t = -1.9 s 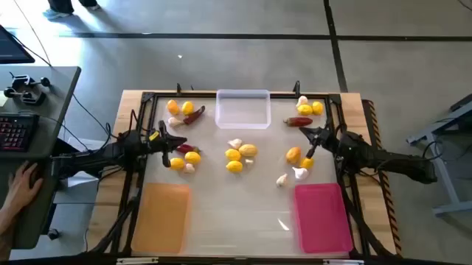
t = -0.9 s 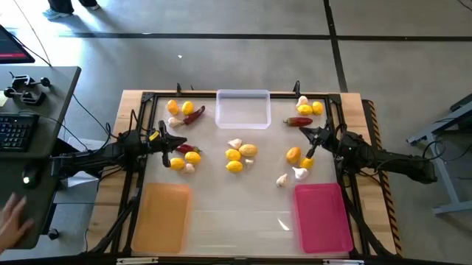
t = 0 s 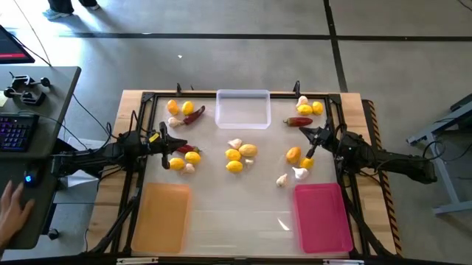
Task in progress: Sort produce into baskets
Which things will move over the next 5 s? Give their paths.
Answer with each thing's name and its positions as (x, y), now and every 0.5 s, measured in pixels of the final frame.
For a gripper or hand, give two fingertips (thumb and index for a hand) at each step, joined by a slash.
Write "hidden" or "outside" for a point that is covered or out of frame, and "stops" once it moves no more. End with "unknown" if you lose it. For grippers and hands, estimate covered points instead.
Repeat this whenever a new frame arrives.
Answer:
hand on the left: (33, 200)/(22, 184) (25, 232)/(22, 211) outside outside outside outside outside outside outside outside outside
robot's right gripper: (299, 128)/(299, 128) (299, 128)/(299, 128) (299, 128)/(299, 128) (300, 126)/(300, 126) (296, 128)/(296, 128) (289, 128)/(289, 128) (288, 125)/(288, 125) (283, 135)/(283, 135) (280, 136)/(281, 134) (284, 144)/(289, 135) (296, 162)/(295, 148)

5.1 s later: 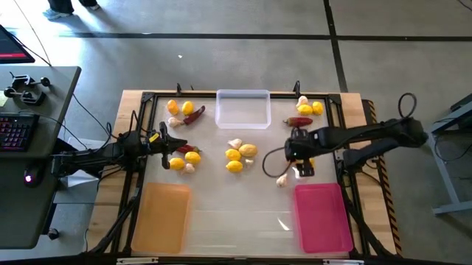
orange potato: hidden hidden hidden hidden hidden (255, 111) (256, 114) (257, 118) stops
robot's left gripper: (187, 142)/(187, 142) (187, 142)/(187, 142) (187, 142)/(187, 142) (187, 142)/(187, 142) (187, 142)/(187, 142) (187, 142)/(187, 142) (187, 142)/(187, 142) (187, 142)/(187, 142) (187, 142)/(187, 142) (186, 139)/(186, 139) (188, 129)/(188, 129)
robot's right gripper: (296, 163)/(294, 149) (297, 162)/(290, 150) (290, 162)/(287, 152) (263, 142)/(266, 132) (248, 109)/(254, 103) (254, 117)/(256, 109) (256, 123)/(257, 114) (257, 124)/(258, 114) (257, 121)/(259, 110) (249, 120)/(249, 119) (254, 109)/(254, 109)

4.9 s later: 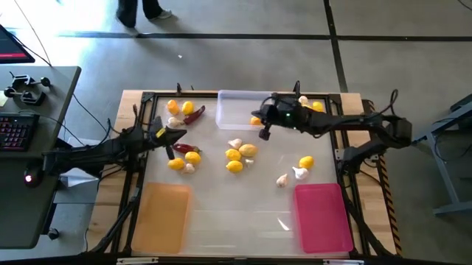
yellow lemon: (187, 108) hidden hidden hidden hidden (187, 108) (187, 109) (187, 107) (188, 99) (216, 108) (237, 114)
robot's left gripper: (187, 131)/(187, 131) (188, 114)/(188, 115) (190, 107)/(194, 109) (182, 107)/(190, 112) (178, 105)/(186, 111) (180, 106)/(188, 111) (182, 109)/(189, 114) (183, 109)/(188, 113) (183, 97)/(187, 101) (214, 99)/(216, 105) (232, 113)/(233, 119)
robot's right gripper: (253, 112)/(253, 112) (254, 115)/(254, 115) (256, 114)/(256, 114) (257, 116)/(257, 116) (255, 120)/(255, 120) (255, 120)/(255, 120) (255, 121)/(255, 121) (255, 121)/(255, 121) (255, 122)/(255, 122) (272, 118)/(272, 118) (276, 117)/(276, 117)

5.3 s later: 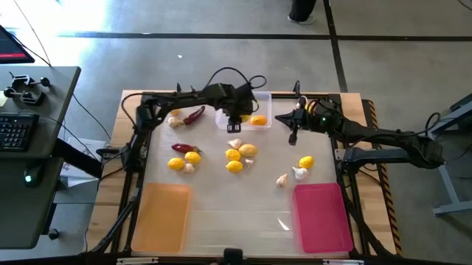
robot's left gripper: (239, 113)/(239, 119) (237, 117)/(236, 123) (238, 116)/(236, 125) (240, 114)/(240, 121) (249, 114)/(249, 119) (236, 126)/(236, 130) (226, 132)/(226, 137) stops
robot's right gripper: (276, 117)/(276, 117) (276, 117)/(276, 117) (276, 117)/(276, 117) (276, 118)/(276, 118) (276, 118)/(276, 118) (270, 126)/(270, 126) (255, 145)/(256, 138) (248, 156)/(250, 143) (247, 156)/(248, 143) (250, 152)/(251, 144) (252, 141)/(252, 133)

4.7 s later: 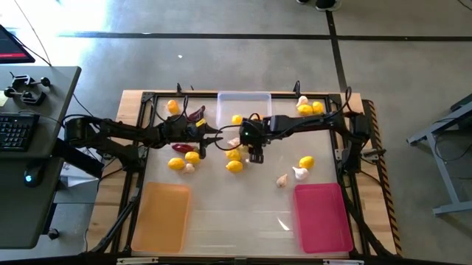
tan potato: (246, 148) hidden hidden (253, 103) (255, 108) (259, 107) stops
hand on the right: outside outside outside (280, 256)/(283, 249) (283, 253)/(283, 244) (291, 252)/(287, 239) (291, 256)/(291, 243) outside outside outside outside
robot's left gripper: (223, 133)/(223, 137) (223, 132)/(224, 137) (223, 132)/(224, 136) (223, 132)/(224, 137) (223, 132)/(224, 137) (223, 132)/(224, 136) (223, 132)/(224, 136) (224, 131)/(224, 135) (224, 131)/(224, 136) (223, 131)/(224, 136) (212, 147)/(212, 147)
robot's right gripper: (250, 149)/(251, 141) (254, 129)/(255, 121) (258, 102)/(259, 94) (255, 109)/(256, 102) (258, 112)/(258, 105) (261, 111)/(262, 102) (266, 113)/(267, 103) (263, 108)/(265, 99) (249, 107)/(249, 107) (252, 110)/(252, 110) (267, 108)/(267, 108)

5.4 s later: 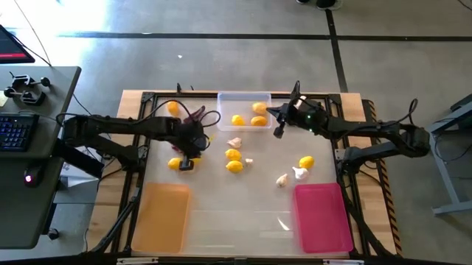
yellow lemon: (192, 158) (193, 158) (194, 158) (195, 157) (216, 135) (231, 118) (233, 115) (235, 116) (239, 112) (243, 108) (243, 108)
robot's left gripper: (199, 155)/(199, 157) (195, 153)/(194, 161) (194, 153)/(193, 162) (194, 153)/(193, 159) (221, 130)/(220, 137) (230, 114)/(230, 120) (228, 114)/(228, 120) (234, 116)/(234, 122) stops

